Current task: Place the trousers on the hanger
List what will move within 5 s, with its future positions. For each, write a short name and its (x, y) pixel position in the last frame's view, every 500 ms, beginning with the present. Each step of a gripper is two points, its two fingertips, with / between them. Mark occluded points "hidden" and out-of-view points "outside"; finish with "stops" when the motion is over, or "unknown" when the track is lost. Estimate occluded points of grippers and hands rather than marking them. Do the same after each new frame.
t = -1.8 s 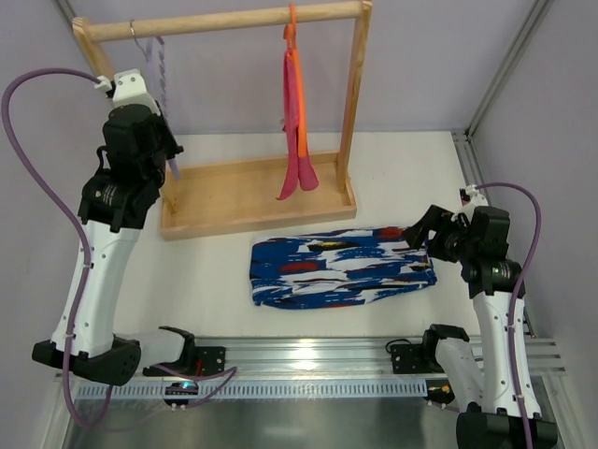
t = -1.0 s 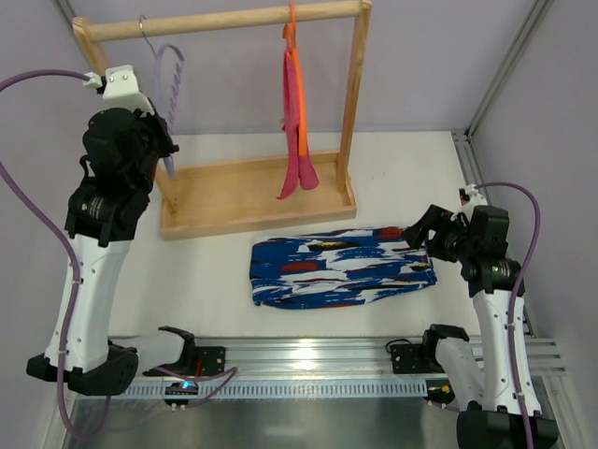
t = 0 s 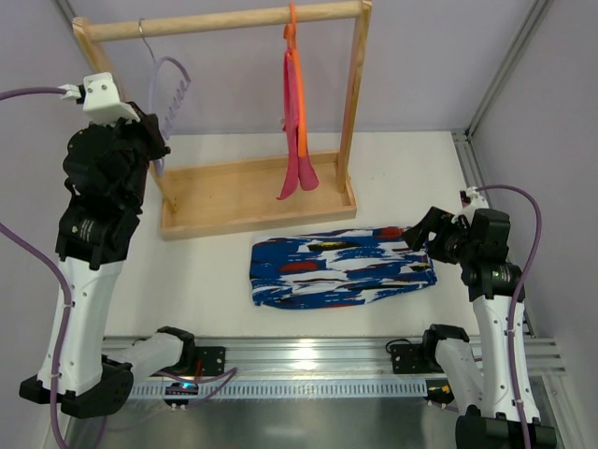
lilac hanger with metal hook: (163, 101) (164, 92) (169, 100) (168, 97) (164, 94) (159, 93) (160, 95) (165, 120) (190, 181) (229, 234) (229, 236)
robot's left gripper: (151, 116)/(154, 115) (162, 128)/(182, 123) (161, 123)/(184, 116) (175, 120)/(177, 119) (172, 110)/(174, 110) (167, 107)/(170, 107) (173, 99)/(176, 99) (174, 123)/(176, 123) (194, 188)/(196, 188) (230, 243)/(231, 242) (233, 248)/(234, 248)
robot's right gripper: (404, 235)/(427, 243) (403, 235)/(426, 243) (402, 235)/(426, 243) (402, 235)/(425, 243) (402, 235)/(425, 243) (403, 237)/(426, 244) (403, 237)/(426, 245) (403, 237)/(426, 245) (399, 240)/(421, 250) (366, 254)/(388, 259) (298, 245)/(321, 249)

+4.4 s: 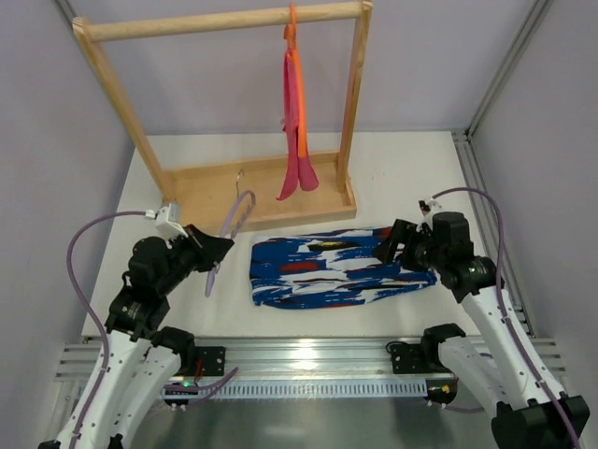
lilac hanger with metal hook: (229, 234) (229, 236) (230, 238) (244, 241) (273, 244) (302, 260) (313, 271) (310, 277) (302, 282) (302, 281) (307, 277)
pink cloth: (296, 131) (296, 131) (295, 131) (296, 131) (297, 131) (297, 130) (288, 121) (288, 121) (291, 124) (294, 126) (296, 128)
robot's left gripper: (230, 240)/(231, 240) (233, 248)/(234, 248) (233, 251)/(234, 251) (235, 257)/(236, 257) (240, 258)/(247, 263) (244, 251)/(253, 254) (263, 252)/(269, 253) (268, 260)/(272, 258) (268, 258)/(268, 258) (269, 252)/(269, 252) (269, 250)/(272, 249)
robot's right gripper: (373, 252)/(395, 258) (310, 249)/(333, 253) (242, 211)/(268, 221) (236, 215)/(252, 221) (250, 226)/(250, 226) (302, 255)/(303, 255) (298, 270)/(299, 270) (287, 266)/(288, 266) (279, 269)/(291, 267) (273, 283)/(293, 276) (297, 276)/(298, 276)

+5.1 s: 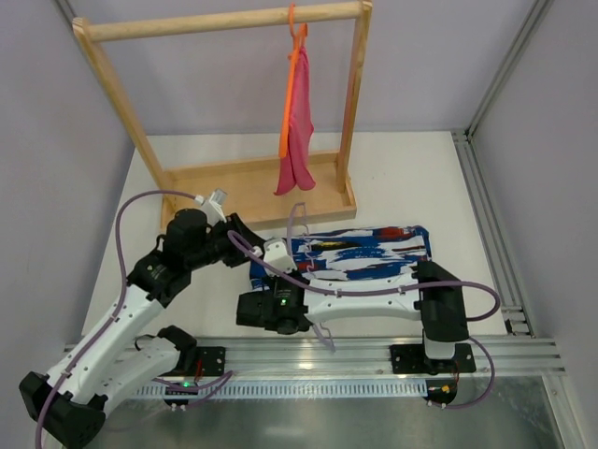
lilac hanger with metal hook: (307, 277) (357, 272) (373, 272) (375, 269) (375, 263) (378, 261) (380, 263) (379, 265) (379, 267) (381, 268) (384, 269)
blue patterned trousers: (338, 268) (338, 268) (338, 268) (338, 268) (339, 268) (352, 266) (364, 265) (365, 265) (365, 265) (370, 264) (378, 263)
robot's left gripper: (268, 249)/(273, 246) (253, 224)/(268, 219) (242, 280)/(262, 273) (244, 280)/(265, 271) (252, 277)/(269, 270) (270, 277)/(284, 272) (283, 274)/(300, 270) (276, 272)/(296, 267) (275, 281)/(294, 274) (288, 276)/(295, 273) (307, 249)/(308, 249)
robot's right gripper: (298, 277)/(300, 276) (354, 267)/(356, 267) (373, 266)/(375, 267) (368, 255)/(370, 255) (363, 246)/(364, 246) (368, 250)/(369, 250) (369, 248)/(370, 248) (366, 249)/(367, 249) (365, 253)/(366, 253) (373, 253)/(374, 254) (373, 254)/(374, 254)

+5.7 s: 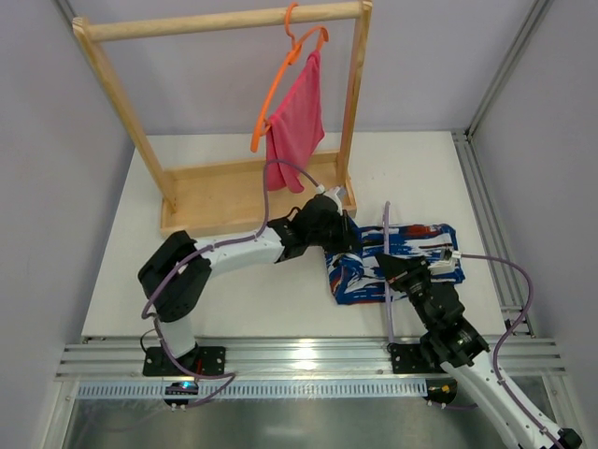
lilac hanger with metal hook: (388, 271) (385, 269) (379, 262) (381, 255) (374, 252) stops
robot's left gripper: (362, 248)/(362, 248) (370, 253)/(372, 253) (369, 252)/(372, 251) (354, 246)/(364, 244) (344, 249)/(355, 246) (364, 247)/(364, 247) (366, 250)/(377, 246) (339, 240)/(354, 235) (309, 254)/(310, 254) (366, 235)/(367, 234) (287, 226)/(304, 223)
robot's right gripper: (376, 254)/(377, 254) (375, 253)/(375, 253) (367, 246)/(368, 247) (370, 241)/(370, 242) (363, 239)/(363, 239) stops

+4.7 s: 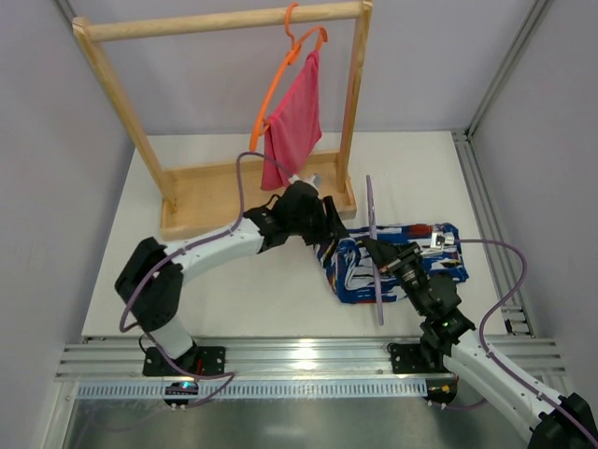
blue patterned trousers: (389, 262) (379, 263) (373, 264) (384, 260) (395, 258) stops
robot's left gripper: (331, 238)/(347, 234) (286, 257)/(290, 257) (275, 283)/(295, 278) (304, 277)/(305, 276) (367, 240)/(368, 240) (372, 245)/(380, 241) (359, 248)/(370, 242) (347, 251)/(361, 245) (349, 245)/(363, 241) (355, 241)/(368, 240) (362, 238)/(377, 239)

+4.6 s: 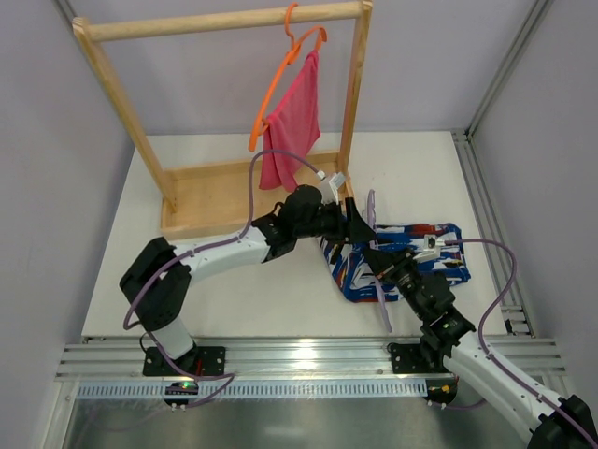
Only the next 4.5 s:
lilac hanger with metal hook: (377, 260) (377, 259) (378, 260) (379, 261) (385, 254) (380, 252) (374, 251) (370, 250) stops
robot's left gripper: (363, 237)/(376, 237) (364, 238)/(379, 238) (370, 236)/(384, 236) (372, 238)/(382, 238) (378, 238)/(379, 238) (368, 237)/(369, 237) (363, 235)/(364, 235) stops
robot's right gripper: (363, 249)/(363, 250) (364, 249)/(364, 249) (364, 250)/(364, 251) (364, 252)/(364, 252) (364, 253)/(366, 254) (368, 257)/(375, 259) (364, 255)/(375, 258) (366, 257)/(379, 259) (360, 260)/(375, 261) (358, 255)/(373, 255)

